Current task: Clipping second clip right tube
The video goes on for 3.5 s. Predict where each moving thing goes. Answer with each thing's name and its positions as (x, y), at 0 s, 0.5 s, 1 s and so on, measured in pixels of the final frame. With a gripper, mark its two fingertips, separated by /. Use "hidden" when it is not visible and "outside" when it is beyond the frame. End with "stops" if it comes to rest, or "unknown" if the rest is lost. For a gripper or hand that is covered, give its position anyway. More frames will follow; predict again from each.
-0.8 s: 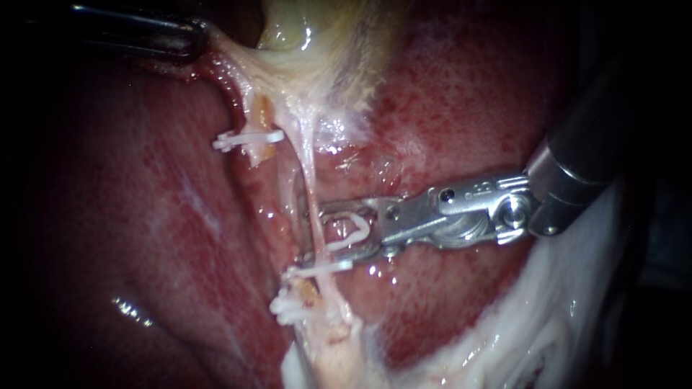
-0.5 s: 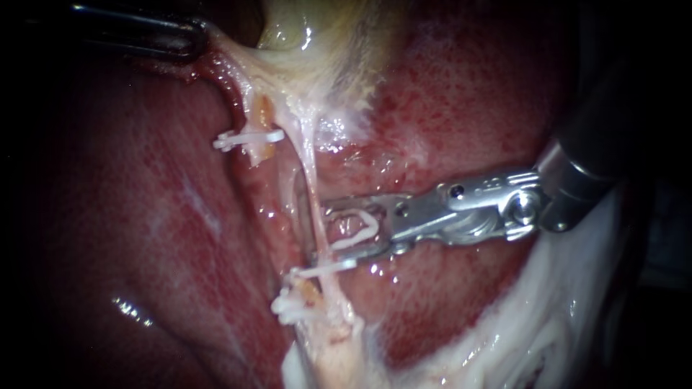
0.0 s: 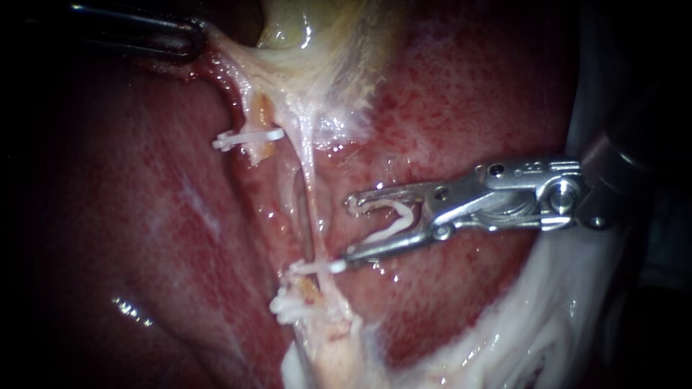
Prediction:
white surgical clip: (384, 220) (384, 222) (385, 224) (383, 225) (375, 226) (362, 233) (344, 250) (325, 266)
right gripper: (347, 202)/(338, 259) (347, 205)/(340, 260) (348, 207)/(341, 262) (346, 210)/(340, 263) (338, 211)/(332, 263) (325, 219)/(320, 270) (303, 236)/(303, 286) (282, 253)/(286, 303)

